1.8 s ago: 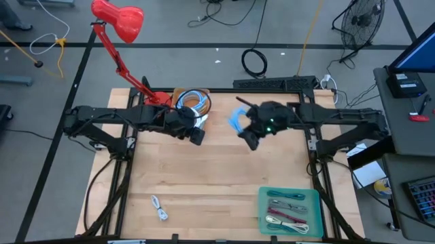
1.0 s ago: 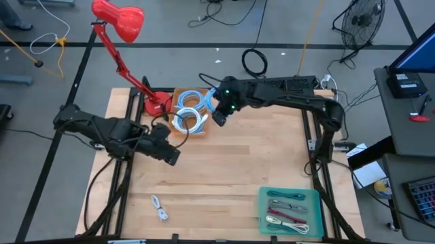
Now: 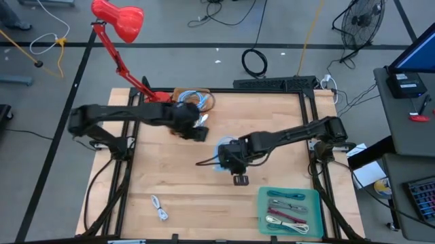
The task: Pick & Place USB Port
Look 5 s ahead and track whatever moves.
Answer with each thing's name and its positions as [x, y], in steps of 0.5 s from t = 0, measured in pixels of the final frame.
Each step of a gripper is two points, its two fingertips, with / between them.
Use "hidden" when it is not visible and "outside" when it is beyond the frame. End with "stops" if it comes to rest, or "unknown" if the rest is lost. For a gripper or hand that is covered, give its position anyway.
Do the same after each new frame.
light blue coiled cable: [227, 154] [230, 169] [233, 173] [235, 175] [237, 174] [241, 166] [239, 165] [237, 165] [235, 167] [232, 167] [223, 160]
robot's left gripper: [197, 138]/[204, 140] [214, 143]/[220, 148] [225, 153]/[230, 160] [232, 156]/[236, 163] [235, 160]/[238, 167] [233, 152]/[237, 158] [233, 155]/[236, 161] [230, 158]/[233, 165] [229, 166]/[230, 170] [226, 168]/[227, 168] [219, 154]/[219, 155]
robot's right gripper: [233, 169]/[232, 167] [234, 183]/[234, 182] [236, 186]/[236, 185] [239, 190]/[239, 189] [243, 189]/[243, 187] [247, 178]/[247, 177] [243, 174]/[243, 173] [242, 174]/[242, 173] [242, 172]/[243, 171] [243, 172]/[243, 170] [248, 180]/[248, 171]

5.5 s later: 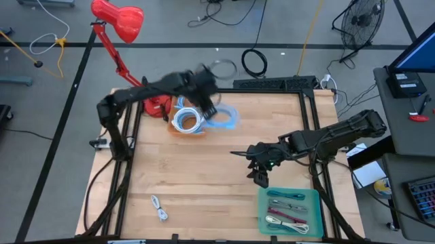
light blue coiled cable: [221, 117] [197, 87] [194, 90] [192, 94] stops
robot's left gripper: [213, 109]/[213, 109] [186, 78]/[187, 78] [190, 85]/[190, 85] [179, 87]/[180, 87] [183, 91]/[184, 91] [185, 90]/[186, 90] [186, 85]/[187, 85] [186, 85]/[187, 86] [185, 82]/[187, 85] [185, 103]/[185, 106] [185, 102]/[185, 110]
robot's right gripper: [247, 176]/[249, 169] [242, 154]/[245, 147] [246, 119]/[249, 113] [253, 102]/[256, 97] [254, 97]/[258, 92] [253, 96]/[257, 91] [251, 97]/[255, 92] [250, 97]/[254, 92] [250, 97]/[254, 92] [249, 95]/[252, 91] [244, 107]/[246, 104]

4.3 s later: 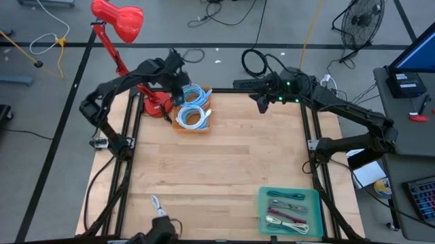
robot's left gripper: [184, 93]/[184, 95] [187, 105]/[186, 112] [189, 98]/[189, 106] [189, 100]/[189, 107] [189, 103]/[189, 103] [191, 98]/[191, 98] [192, 103]/[192, 103] [192, 104]/[192, 104] [194, 98]/[195, 101] [196, 83]/[196, 85] [197, 69]/[199, 75]
robot's right gripper: [249, 95]/[253, 91] [246, 105]/[249, 102] stops

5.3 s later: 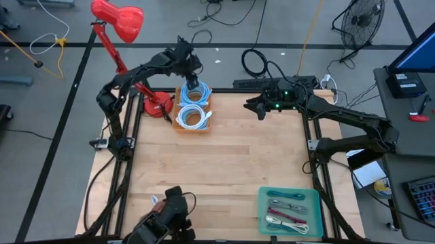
light blue coiled cable: [195, 94] [195, 94] [195, 94] [196, 97] [197, 100] [198, 104] [198, 107] [198, 110] stops
light blue coiled cable: [194, 99] [194, 99] [194, 99] [195, 102] [196, 105] [197, 108] [198, 112] [198, 115] stops
white coiled cable: [193, 117] [193, 117] [193, 117] [195, 120] [197, 123] [199, 127] [200, 131] [202, 135] stops
orange tray: [193, 109] [193, 109] [193, 109] [194, 112] [196, 115] [197, 118] [198, 123] [200, 126] stops
robot's left gripper: [196, 69]/[199, 76] [197, 74]/[199, 81] [198, 81]/[200, 88] [196, 88]/[197, 89] [198, 93]/[198, 93] [197, 94]/[197, 94] [197, 100]/[197, 101] [197, 105]/[197, 105] stops
robot's right gripper: [244, 104]/[246, 101] [244, 105]/[247, 102] [246, 108]/[248, 104] [246, 108]/[248, 104] [246, 107]/[249, 104] [246, 106]/[249, 103] [246, 106]/[249, 102] [247, 104]/[250, 101] [242, 117]/[243, 114] [220, 145]/[221, 142] [215, 154]/[216, 149]

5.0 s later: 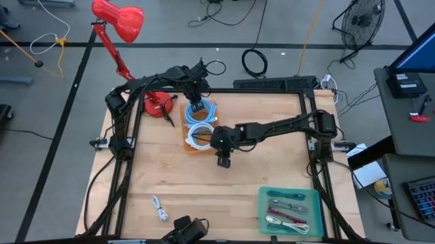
robot's left gripper: [200, 105]/[200, 105] [200, 106]/[200, 107] [200, 107]/[200, 108] [200, 114]/[200, 114] [195, 108]/[196, 108] [193, 104]/[193, 107] [191, 99]/[193, 107] [192, 107]/[193, 110] [191, 108]/[192, 110] [191, 103]/[192, 111] [194, 97]/[195, 108]

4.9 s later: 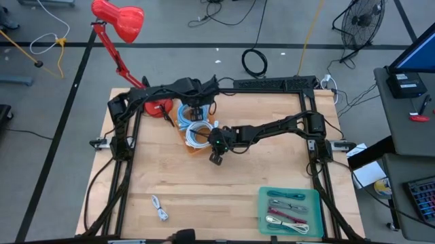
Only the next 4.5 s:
robot's left gripper: [195, 99]/[196, 110] [185, 93]/[191, 99] [187, 94]/[193, 100] [183, 90]/[188, 98] [180, 91]/[185, 99] [180, 99]/[183, 105] [182, 107]/[183, 108] [184, 108]/[185, 109] [193, 107]/[193, 109] [184, 109]/[185, 110]

